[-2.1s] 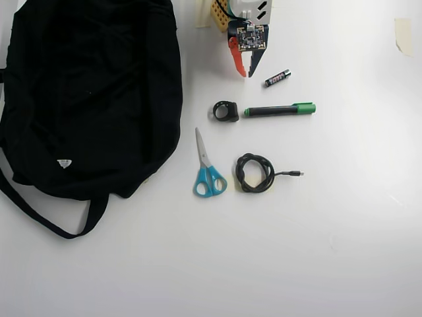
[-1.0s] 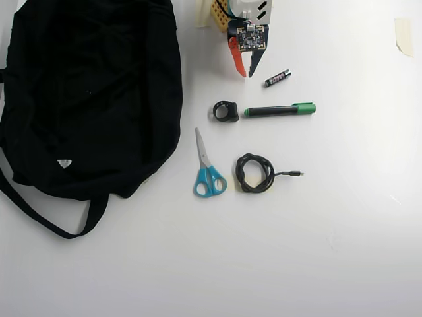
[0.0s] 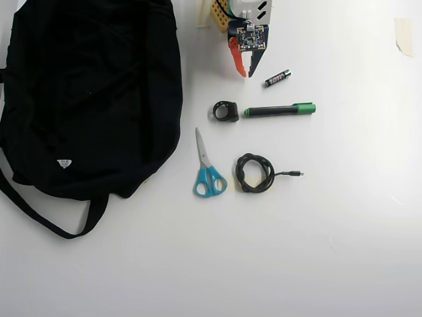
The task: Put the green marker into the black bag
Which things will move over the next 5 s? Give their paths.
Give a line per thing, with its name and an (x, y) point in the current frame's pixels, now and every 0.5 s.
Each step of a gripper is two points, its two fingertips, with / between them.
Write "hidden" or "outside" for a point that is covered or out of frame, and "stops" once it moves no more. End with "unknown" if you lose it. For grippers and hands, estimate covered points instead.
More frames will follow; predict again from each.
gripper: (249, 77)/(249, 77) (252, 86)/(252, 86) (263, 96)/(263, 96) (278, 111)/(278, 111) (281, 151)/(281, 151) (287, 177)/(287, 177) (279, 180)/(279, 180) (275, 181)/(275, 181) (263, 141)/(263, 141) (265, 108)/(265, 108) (269, 105)/(269, 105)

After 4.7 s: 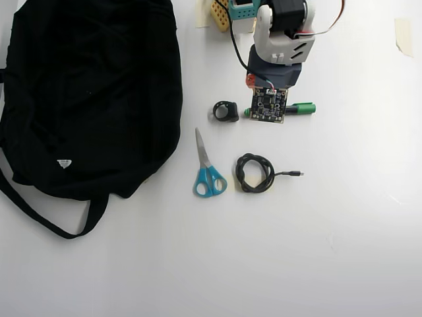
gripper: (269, 105)/(269, 105) (273, 105)/(273, 105) (292, 98)/(292, 98) (298, 92)/(298, 92) (299, 93)/(299, 93) (297, 92)/(297, 92) (286, 95)/(286, 95) (278, 94)/(278, 94) (282, 106)/(282, 106) (279, 105)/(279, 118) (274, 104)/(274, 119)

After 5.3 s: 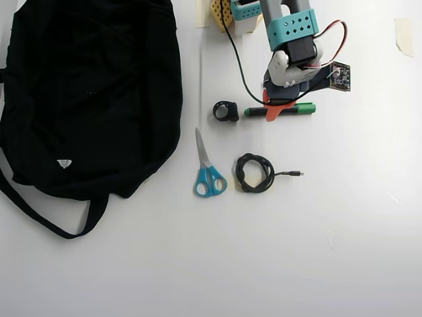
gripper: (273, 103)/(273, 119) (273, 110)/(274, 129) (271, 109)/(272, 128) (270, 108)/(271, 127) (270, 109)/(270, 128) (269, 108)/(270, 127) (269, 107)/(269, 121) stops

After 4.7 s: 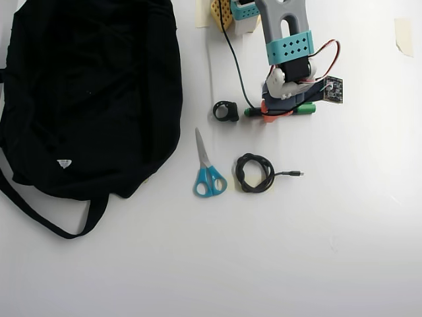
green-capped marker: (280, 110) (280, 109) (280, 108) (280, 107) (280, 105) (283, 104) (287, 105) (282, 105) (265, 106) (226, 103) (179, 79)
gripper: (270, 109)/(270, 118) (270, 109)/(270, 115) (270, 109)/(270, 113) (270, 109)/(270, 113) (271, 107)/(271, 111) (273, 108)/(273, 112) (278, 106)/(278, 110) (280, 105)/(279, 109) (267, 102)/(264, 106) (235, 101)/(231, 103) (193, 88)/(187, 88)

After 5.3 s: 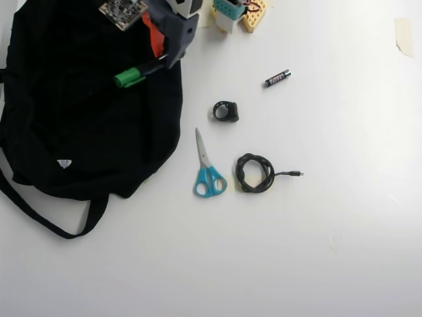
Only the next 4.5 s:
green-capped marker: (150, 67) (86, 32) (87, 43) (89, 55) (90, 67) stops
gripper: (163, 71)/(158, 70) (96, 42)/(92, 38) (90, 51)/(80, 42) (139, 76)/(124, 70) (243, 107)/(243, 107) (253, 83)/(253, 83) (249, 69)/(249, 69) (247, 70)/(247, 70) (247, 73)/(247, 73) (245, 73)/(245, 73)

